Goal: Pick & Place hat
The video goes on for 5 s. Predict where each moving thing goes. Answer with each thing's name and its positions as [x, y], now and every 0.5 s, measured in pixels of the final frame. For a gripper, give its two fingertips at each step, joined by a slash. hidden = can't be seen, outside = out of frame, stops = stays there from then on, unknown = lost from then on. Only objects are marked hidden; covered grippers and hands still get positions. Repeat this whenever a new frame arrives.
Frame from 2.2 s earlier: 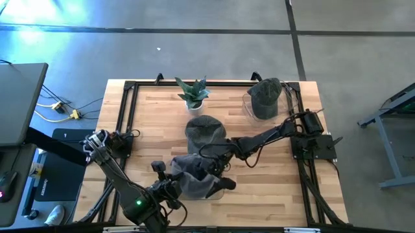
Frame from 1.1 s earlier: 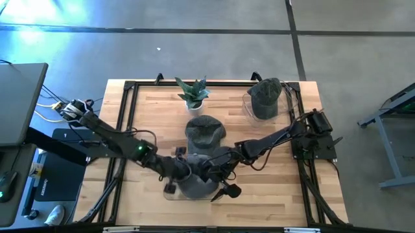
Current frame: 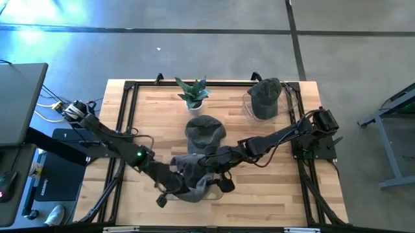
robot's left gripper: [191, 197]/[191, 197] [193, 184]/[193, 184] [183, 169]/[183, 169] [181, 174]/[181, 174] [180, 166]/[180, 166] [179, 174]/[179, 174] [181, 176]/[181, 176] [185, 171]/[185, 171] [186, 179]/[186, 179] [193, 176]/[193, 176] [191, 171]/[191, 171]
robot's right gripper: [206, 185]/[201, 170] [215, 183]/[208, 169] [222, 188]/[211, 176] [220, 182]/[211, 170] [215, 180]/[207, 167] [221, 185]/[212, 173] [217, 177]/[210, 163] [218, 173]/[213, 159] [220, 182]/[215, 167] [218, 189]/[212, 174] [218, 177]/[214, 161]

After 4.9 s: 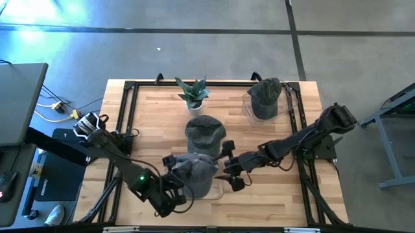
dark grey cap: [205, 137] [205, 137] [205, 137] [205, 137] [207, 138] [207, 138] [208, 138] [211, 140] [227, 150] [236, 157] [239, 157]
robot's left gripper: [192, 173]/[192, 173] [178, 144]/[178, 144] [188, 127]/[188, 127] [194, 121]/[194, 121] [207, 118]/[207, 118] [210, 115]/[210, 115] [212, 119]/[212, 119] [211, 122]/[211, 122] [219, 136]/[219, 136] [230, 141]/[230, 145] [238, 140]/[235, 155]
robot's right gripper: [215, 178]/[212, 162] [229, 164]/[227, 150] [228, 144]/[230, 132] [216, 133]/[219, 122] [222, 129]/[222, 128] [229, 129]/[230, 128] [221, 128]/[224, 120] [222, 130]/[222, 129] [240, 136]/[240, 136] [249, 147]/[249, 147] [251, 146]/[251, 146]

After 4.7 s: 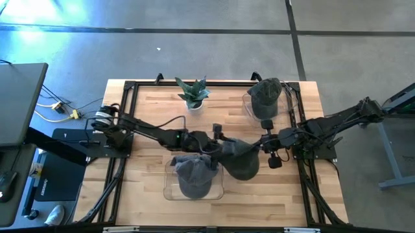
dark grey cap: [238, 159] [240, 155] [243, 152] [245, 149] [246, 153] [246, 165] [242, 181] [239, 167] [238, 144] stops
robot's left gripper: [235, 143]/[233, 154] [234, 128]/[235, 143] [237, 131]/[238, 147] [238, 137]/[238, 153] [240, 151]/[238, 157] [239, 165]/[238, 166] [242, 170]/[241, 172] [244, 162]/[243, 164] [240, 146]/[239, 147] [237, 160]/[236, 161] [237, 158]/[236, 160]
robot's right gripper: [250, 147]/[250, 147] [251, 142]/[251, 142] [253, 138]/[253, 138] [252, 139]/[252, 139] [254, 148]/[254, 148] [262, 171]/[258, 164] [266, 180]/[259, 172] [257, 176]/[251, 165] [256, 158]/[254, 147] [252, 166]/[249, 156] [249, 165]/[246, 155]

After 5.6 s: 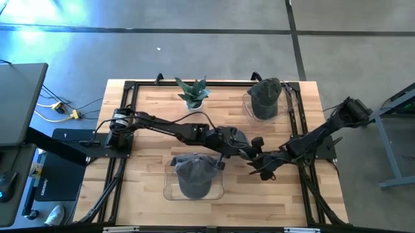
dark grey cap: [235, 144] [236, 147] [238, 149] [242, 148] [244, 146] [245, 144] [245, 145] [247, 147] [250, 153] [250, 153] [247, 151]
robot's left gripper: [240, 153]/[239, 154] [239, 159]/[238, 163] [246, 152]/[241, 165] [249, 151]/[248, 166] [252, 144]/[254, 159] [255, 151]/[257, 165] [251, 150]/[252, 163] [248, 158]/[247, 159] [245, 152]/[244, 153] [242, 151]/[241, 153] [240, 145]/[239, 146]
robot's right gripper: [246, 163]/[244, 156] [251, 163]/[251, 162] [255, 154]/[255, 154] [255, 145]/[255, 145] [257, 139]/[257, 139] [257, 140]/[257, 140] [257, 141]/[257, 141] [259, 150]/[259, 150] [265, 170]/[263, 166] [256, 169]/[252, 159] [247, 173]/[245, 162]

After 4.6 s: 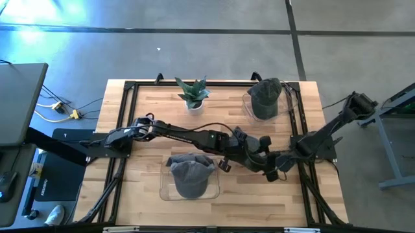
dark grey cap: [250, 153] [246, 151] [245, 150] [243, 150] [240, 153] [241, 153] [242, 155] [241, 158] [240, 161] stops
robot's left gripper: [241, 151]/[241, 152] [238, 145]/[238, 146] [237, 143]/[237, 144] [237, 143]/[237, 144] [237, 162]/[236, 163] [245, 163]/[239, 172] [245, 170]/[241, 176] [238, 177]/[237, 178] [245, 164]/[240, 170] [241, 148]/[237, 154] [228, 128]/[227, 132]
robot's right gripper: [252, 166]/[250, 156] [247, 172]/[246, 161] [245, 173]/[244, 159] [238, 163]/[240, 152] [244, 168]/[244, 167] [251, 163]/[251, 163] [254, 162]/[254, 161] [257, 170]/[257, 169] [258, 171]/[257, 167] [252, 177]/[249, 168] [249, 190]/[244, 180]

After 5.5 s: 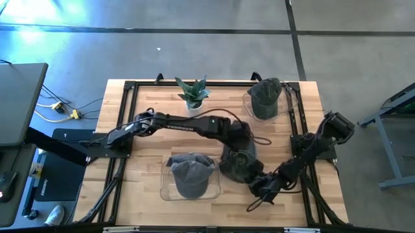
dark grey cap: [239, 161] [245, 155] [248, 152] [250, 152] [249, 151] [250, 153] stops
robot's left gripper: [241, 146]/[240, 147] [253, 157]/[253, 157] [256, 148]/[256, 149] [262, 150]/[261, 151] [257, 159]/[255, 172] [252, 161]/[251, 171] [246, 167]/[246, 168] [244, 158]/[244, 158] [244, 153]/[244, 153] [245, 148]/[245, 148] [242, 163]/[240, 165]
robot's right gripper: [246, 179]/[245, 177] [252, 171]/[252, 171] [260, 165]/[260, 165] [262, 166]/[261, 165] [261, 164]/[261, 164] [262, 166]/[262, 166] [265, 171]/[265, 171] [270, 183]/[264, 173] [261, 175]/[258, 165] [255, 164]/[255, 160] [259, 170]/[259, 170]

